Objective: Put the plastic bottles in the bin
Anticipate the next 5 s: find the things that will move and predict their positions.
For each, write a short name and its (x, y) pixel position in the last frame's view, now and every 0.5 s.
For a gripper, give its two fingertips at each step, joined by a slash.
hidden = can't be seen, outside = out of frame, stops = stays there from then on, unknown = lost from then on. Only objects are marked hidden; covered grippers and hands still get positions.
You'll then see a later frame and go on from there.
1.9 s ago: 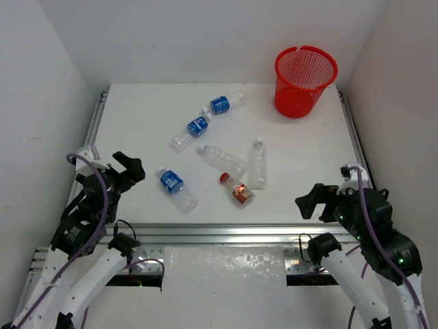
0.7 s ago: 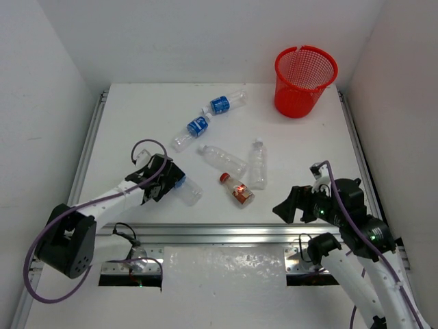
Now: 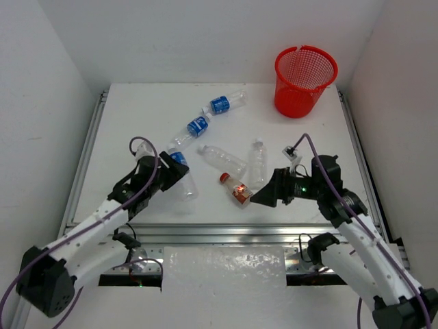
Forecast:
blue-label plastic bottle: (183, 172) (213, 163) (224, 151) (281, 70) (299, 69) (300, 85) (298, 90) stops
small red-capped bottle: (237, 189) (237, 189) (237, 189) (237, 189) (237, 189) (237, 189) (237, 189) (225, 195) (222, 193) (235, 190) (266, 138)
clear unlabeled plastic bottle: (223, 160) (223, 160) (223, 160) (223, 160) (223, 160) (223, 160) (223, 160) (224, 156) (225, 152) (222, 150) (218, 149)
robot's left gripper: (178, 176)/(187, 169) (215, 166)/(218, 167) (213, 142)/(227, 138) (161, 154)/(186, 147) (172, 166)/(197, 161) (200, 178)/(223, 174) (228, 190)/(249, 182) (234, 193)/(240, 190) (218, 194)/(228, 192) (237, 194)/(243, 201) (218, 177)/(239, 181)
robot's right gripper: (250, 199)/(261, 195) (213, 194)/(221, 187) (215, 171)/(220, 168) (276, 80)/(285, 83) (298, 56)/(319, 62) (300, 46)/(325, 52) (279, 141)/(302, 145) (277, 152)/(300, 155) (247, 170)/(259, 168) (232, 183)/(233, 178) (239, 152)/(244, 151)

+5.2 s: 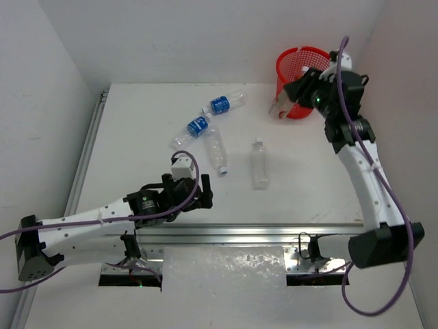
small red-capped bottle: (286, 101) (306, 81) (309, 92) (307, 95) (307, 95) (307, 95) (307, 95) hidden (307, 95) (307, 95) hidden
clear unlabeled plastic bottle: (216, 149) (215, 149) (215, 149) (215, 149) (219, 152) (232, 157) (258, 143) (292, 99) (313, 76) (309, 86) (312, 86)
robot's left gripper: (188, 192)/(212, 193) (187, 196)/(210, 196) (200, 168)/(223, 161) (211, 166)/(231, 157) (217, 166)/(224, 164) (231, 163)/(239, 165) (240, 167)/(254, 178) (179, 175)/(203, 172) (173, 181)/(198, 178) (171, 148)/(197, 143) (165, 115)/(188, 117)
robot's right gripper: (285, 87)/(293, 89) (322, 50)/(330, 55) (308, 52)/(331, 62) (282, 136)/(303, 141) (280, 137)/(300, 140) (243, 156)/(252, 155) (240, 149)/(243, 148) (302, 69)/(312, 74) (329, 40)/(340, 48) (312, 44)/(333, 56) (263, 123)/(281, 126)

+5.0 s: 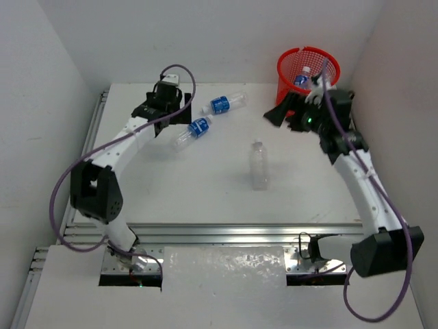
blue-label plastic bottle: (192, 133) (192, 132) (211, 138) (234, 149) (242, 144) (278, 92) (303, 70) (292, 82) (292, 78) stops
robot's left gripper: (163, 116)/(187, 117) (180, 128)/(199, 136) (201, 144)/(210, 147) (237, 158)/(240, 163) (243, 158)/(246, 167) (168, 149)/(189, 141) (170, 163)/(190, 158) (176, 159)/(197, 153) (194, 98)/(216, 102) (208, 102)/(222, 114) (218, 104)/(222, 108)
robot's right gripper: (267, 114)/(286, 118) (256, 160)/(272, 159) (253, 158)/(265, 155) (248, 148)/(251, 143) (239, 140)/(240, 139) (286, 77)/(293, 81) (316, 47)/(324, 52) (311, 38)/(333, 50) (267, 112)/(288, 114) (264, 170)/(279, 166) (261, 177)/(275, 172)

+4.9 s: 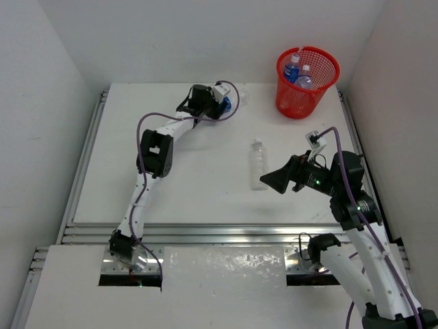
blue-label plastic bottle: (227, 103) (227, 97) (243, 140) (255, 135) (287, 82) (305, 58) (300, 53) (303, 52) (309, 61) (309, 75) (304, 80)
robot's left gripper: (216, 104)/(224, 111) (213, 110)/(220, 113) (234, 159)/(237, 161) (241, 163)/(244, 166) (188, 156)/(208, 152) (178, 173)/(200, 171) (181, 177)/(203, 176) (182, 177)/(204, 177) stops
robot's right gripper: (262, 177)/(275, 172) (256, 163)/(269, 159) (247, 134)/(255, 133) (249, 133)/(250, 132) (291, 74)/(299, 79) (317, 37)/(327, 42) (308, 35)/(317, 39) (308, 36)/(318, 40) (328, 31)/(339, 35) (318, 59)/(328, 62) (303, 53)/(327, 59)

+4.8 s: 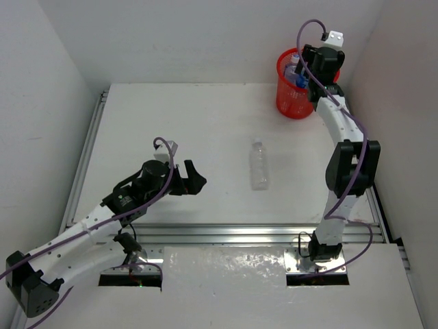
blue-label plastic bottle: (305, 77) (302, 83) (299, 86) stops
clear unlabeled plastic bottle: (259, 165) (259, 165) (259, 165) (258, 165) (253, 161) (260, 149) (278, 123) (309, 67) (323, 49) (324, 62) (324, 69)
robot's left gripper: (185, 179)/(206, 180) (189, 181)/(210, 180) (241, 163)/(264, 163) (258, 172)/(266, 173) (246, 174)/(253, 178) (255, 171)/(261, 181) (203, 159)/(227, 163) (183, 181)/(206, 188) (186, 187)/(208, 195) stops
robot's right gripper: (305, 60)/(325, 65) (304, 52)/(328, 60) (293, 125)/(317, 131) (295, 140)/(320, 144) (268, 144)/(285, 144) (257, 145)/(259, 144) (292, 99)/(299, 102) (328, 21)/(337, 27) (325, 27)/(334, 30) (334, 41)/(343, 44) (327, 39)/(350, 49)

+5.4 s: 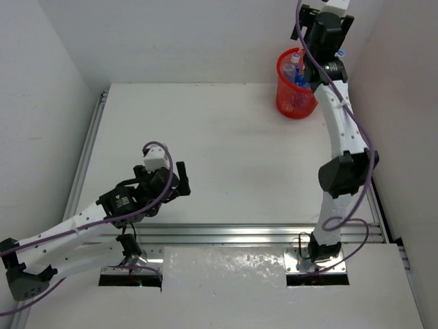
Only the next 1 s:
robot's left gripper: (161, 181)/(187, 179) (137, 164)/(165, 158) (131, 168)/(157, 160)
robot's right gripper: (307, 22)/(335, 29) (281, 154)/(306, 152) (296, 184)/(322, 182)

